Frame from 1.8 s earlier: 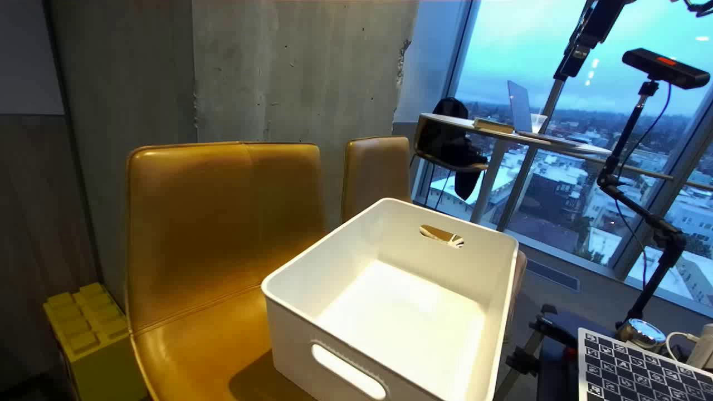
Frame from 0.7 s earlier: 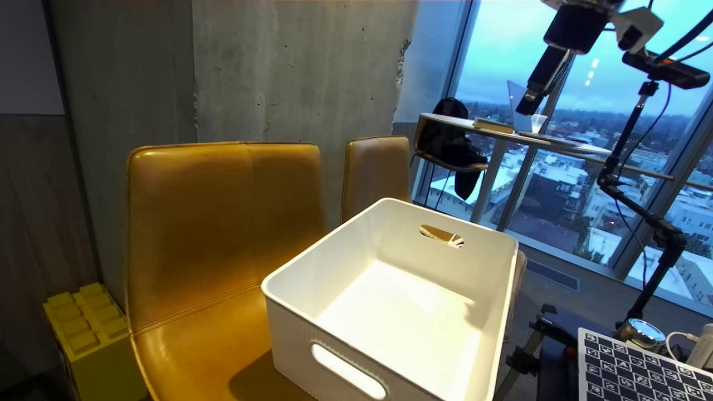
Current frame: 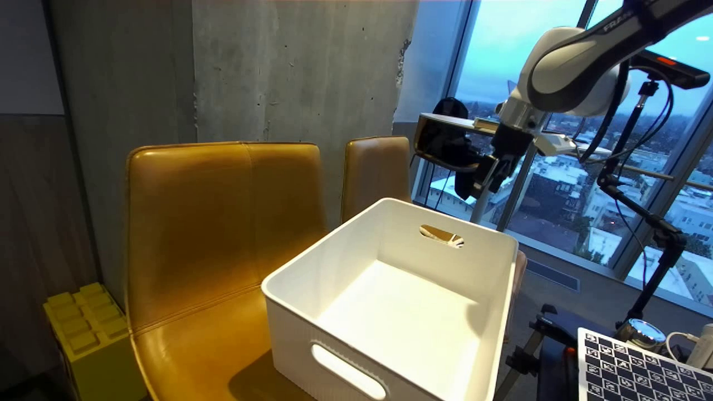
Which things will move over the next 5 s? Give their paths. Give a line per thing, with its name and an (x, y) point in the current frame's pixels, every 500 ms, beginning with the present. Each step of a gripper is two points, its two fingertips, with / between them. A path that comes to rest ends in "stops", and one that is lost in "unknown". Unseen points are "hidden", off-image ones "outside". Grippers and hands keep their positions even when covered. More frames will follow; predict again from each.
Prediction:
thick white rope with taped end: (439, 242) (439, 242) (439, 242) (439, 242) (439, 242) (439, 242) (439, 236) (436, 213) (433, 171) (422, 114) (447, 72)
gripper: (492, 190)/(476, 196) (478, 210)/(460, 216) (471, 223)/(453, 230) (463, 231)/(446, 238) (459, 237)/(442, 244) (454, 244)/(444, 249) (445, 242)/(443, 243) (441, 200)/(439, 201) (446, 138)/(444, 139) (453, 60)/(452, 60) outside

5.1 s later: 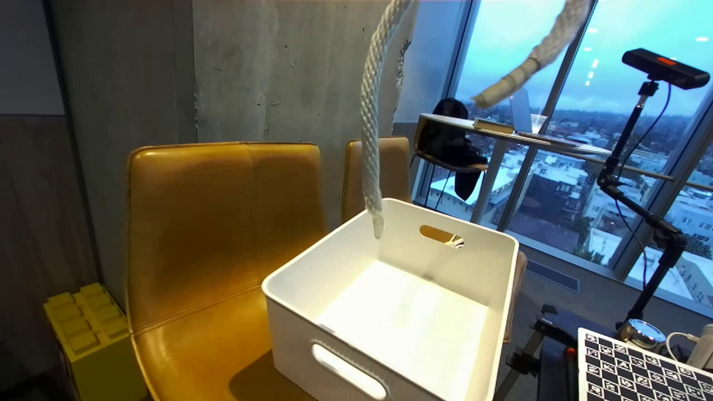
thick white rope with taped end: (455, 61) (558, 108) (508, 134) (474, 168) (445, 226) (420, 295) (411, 319) stops
gripper: outside outside (546, 59)/(547, 59) (501, 96)/(501, 97) (493, 117)/(491, 121) (513, 131)/(507, 139) (525, 175)/(515, 184) (515, 199)/(500, 208) (499, 219)/(483, 229) (491, 227)/(475, 237) (489, 233)/(473, 244)

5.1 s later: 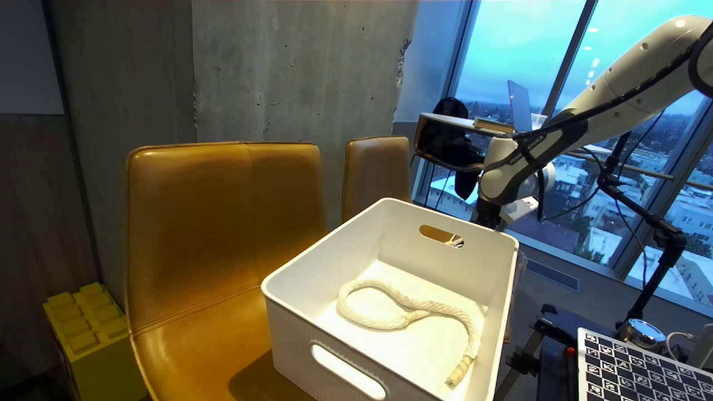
white rope with frayed ends: (465, 251) (463, 249) (456, 242) (443, 217) (432, 167) (449, 114) (466, 105) (469, 128) (468, 160) (449, 245) (446, 244)
thin white cord: (457, 244) (455, 243) (446, 239) (424, 217) (404, 186) (408, 166) (410, 178) (400, 212) (391, 241) stops
gripper: (489, 236)/(473, 246) (484, 238)/(478, 242) (480, 235)/(478, 236) (455, 200)/(453, 201) (441, 131)/(439, 132) (472, 45)/(470, 46) (508, 32)/(506, 32) (511, 55)/(509, 55) (498, 80)/(492, 82) (489, 101)/(477, 106) (447, 128)/(433, 134)

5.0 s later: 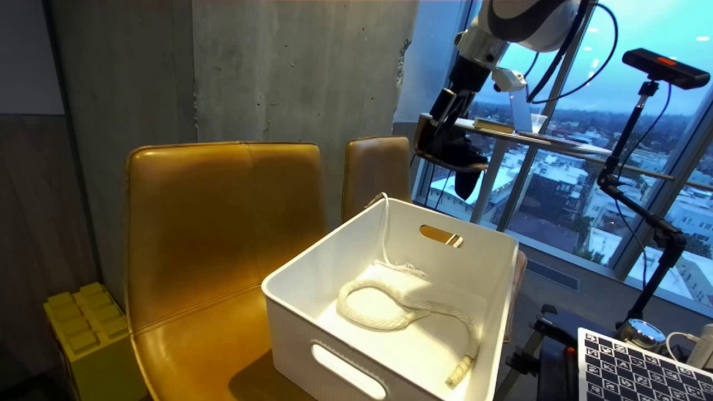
thin white cord: (391, 241) (391, 241) (391, 241) (391, 241) (391, 240) (389, 221) (388, 174) (417, 131) (466, 160) (457, 231) (408, 309)
gripper: (447, 128)/(433, 134) (416, 163)/(399, 167) (396, 182)/(376, 183) (384, 196)/(363, 196) (378, 204)/(370, 204) (382, 190)/(380, 190) (381, 119)/(380, 118) (403, 36)/(401, 35) (466, 92)/(465, 91) (462, 121)/(461, 121) (449, 127)/(447, 128)

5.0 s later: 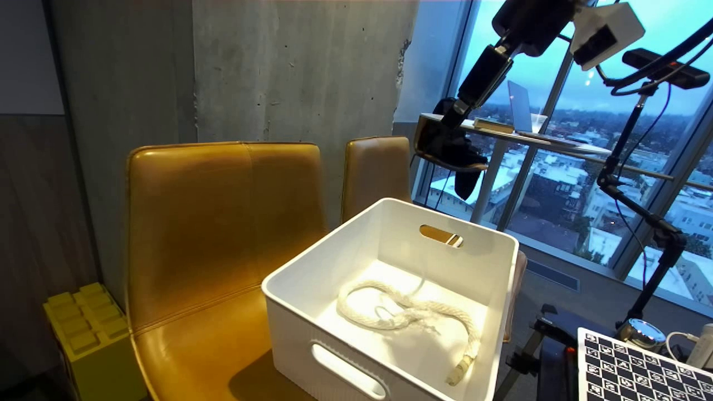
white rope with frayed ends: (446, 244) (446, 244) (446, 244) (446, 244) (446, 244) (446, 244) (446, 244) (444, 243) (430, 227) (415, 197) (403, 161)
thin white cord: (408, 309) (394, 326) stops
gripper: (449, 127)/(447, 128) (473, 153)/(467, 157) (501, 174)/(492, 181) (485, 187)/(474, 195) (463, 199)/(451, 209) (456, 202)/(445, 213) (449, 210)/(439, 221) (444, 222)/(440, 227) (439, 210)/(438, 211) (427, 169)/(425, 170) (414, 134)/(413, 135)

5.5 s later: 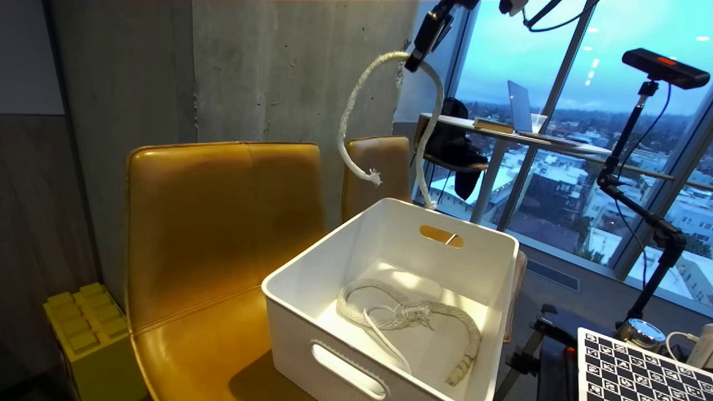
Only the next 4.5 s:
white rope with frayed ends: (392, 128) (420, 133) (452, 152) (463, 174) (455, 174) (436, 161) (418, 203) (399, 275) (396, 290) (396, 290)
gripper: (411, 71)/(410, 71) outside (499, 23)/(500, 23) (482, 98)/(483, 99) (475, 98)/(476, 99) (457, 84)/(457, 85) (441, 111)/(441, 114) (444, 116)/(444, 125) (467, 139)/(465, 153) (484, 174)/(480, 187)

